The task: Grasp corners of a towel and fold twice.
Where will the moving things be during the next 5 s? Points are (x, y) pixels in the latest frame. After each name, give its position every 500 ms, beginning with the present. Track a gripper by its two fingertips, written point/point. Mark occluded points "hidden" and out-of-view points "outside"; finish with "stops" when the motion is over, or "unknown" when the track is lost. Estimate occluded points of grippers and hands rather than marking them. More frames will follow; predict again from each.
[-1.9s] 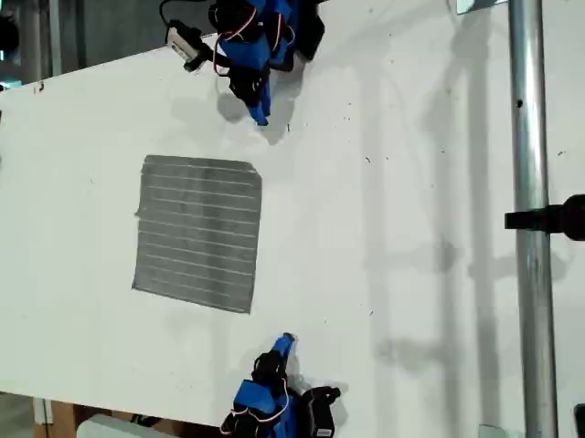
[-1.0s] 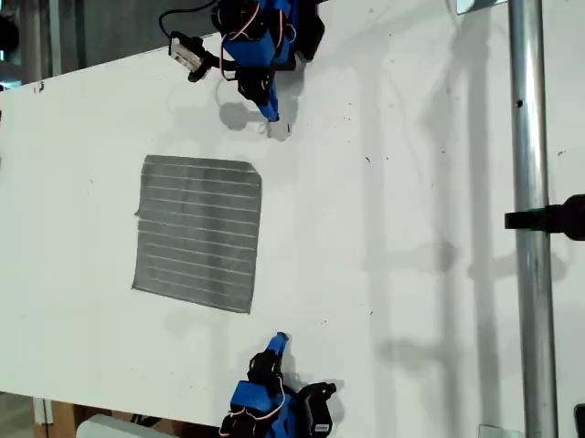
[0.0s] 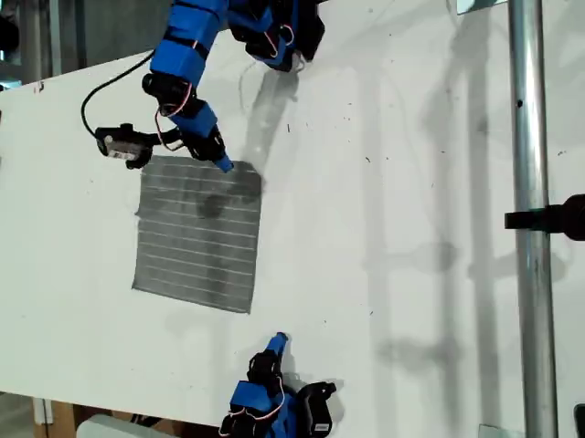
gray striped towel: (197, 233) (197, 233) (197, 233) (196, 232) (196, 232) (196, 232) (196, 232) (196, 232) (194, 231) (202, 231) (244, 232)
robot's left gripper: (282, 332)/(282, 332) (282, 332)/(282, 332) (282, 332)/(282, 332) (281, 332)/(281, 332) (256, 327)/(256, 327) (229, 298)/(229, 298) (220, 299)/(208, 320) (245, 299)/(235, 324) (241, 295)/(240, 298) (246, 291)/(246, 292) (284, 303)/(284, 304)
robot's right gripper: (224, 164)/(222, 159) (218, 168)/(206, 149) (235, 171)/(224, 153) (241, 175)/(240, 175) (241, 175)/(240, 175) (241, 176)/(240, 175) (241, 176)/(241, 175) (242, 176)/(241, 176) (242, 176)/(241, 176) (249, 173)/(249, 172) (288, 174)/(288, 174)

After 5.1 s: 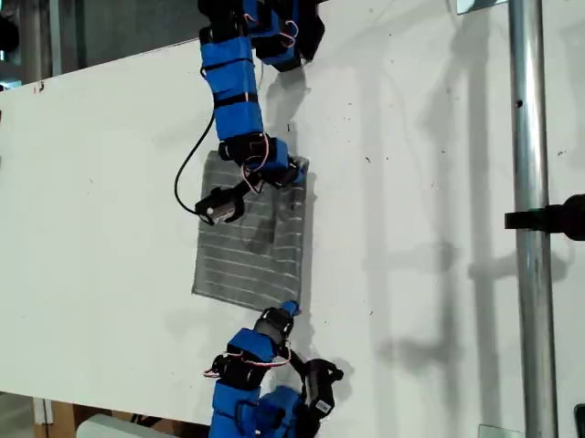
gray striped towel: (250, 232) (243, 232) (217, 226) (210, 222) (214, 223) (217, 224) (220, 225) (218, 225) (218, 224) stops
robot's left gripper: (293, 305)/(293, 306) (263, 288)/(262, 288) (190, 280)/(189, 281) (192, 284)/(192, 284) (215, 290)/(214, 291) (180, 296)/(180, 296) (221, 289)/(221, 289) (224, 293)/(223, 296) (204, 315)/(201, 342) (242, 329)/(242, 337) (276, 322)/(276, 322)
robot's right gripper: (295, 175)/(294, 175) (262, 177)/(262, 176) (196, 160)/(196, 159) (191, 158)/(191, 157) (210, 156)/(210, 156) (168, 151)/(168, 150) (228, 155)/(228, 155) (240, 157)/(239, 156) (217, 132)/(215, 110) (244, 119)/(247, 102) (246, 115)/(253, 96)

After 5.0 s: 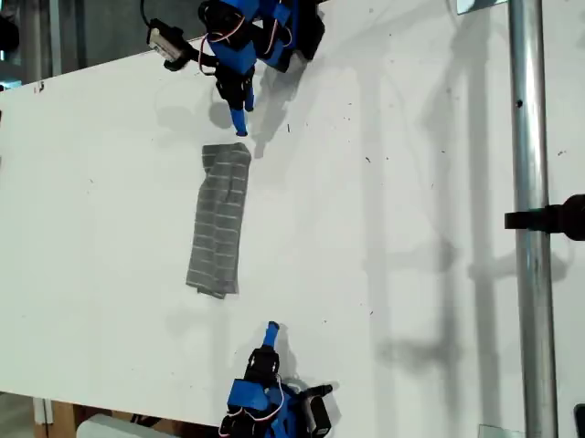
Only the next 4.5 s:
gray striped towel: (219, 220) (218, 228) (217, 233) (220, 223) (234, 172) (232, 194) (229, 213) (228, 220) stops
robot's left gripper: (276, 322)/(276, 322) (276, 322)/(276, 322) (276, 322)/(276, 322) (276, 323)/(276, 323) (276, 323)/(276, 323) (276, 323)/(276, 323) (276, 323)/(276, 323) (276, 322)/(276, 323) (283, 330)/(283, 331) (286, 332)/(285, 333)
robot's right gripper: (246, 115)/(253, 96) (228, 138)/(236, 117) (222, 171)/(230, 154) (223, 163)/(224, 160) (228, 114)/(228, 113) (215, 173)/(216, 172) (189, 227)/(191, 216) (186, 207)/(186, 205) (248, 138)/(248, 138) (257, 115)/(257, 113)

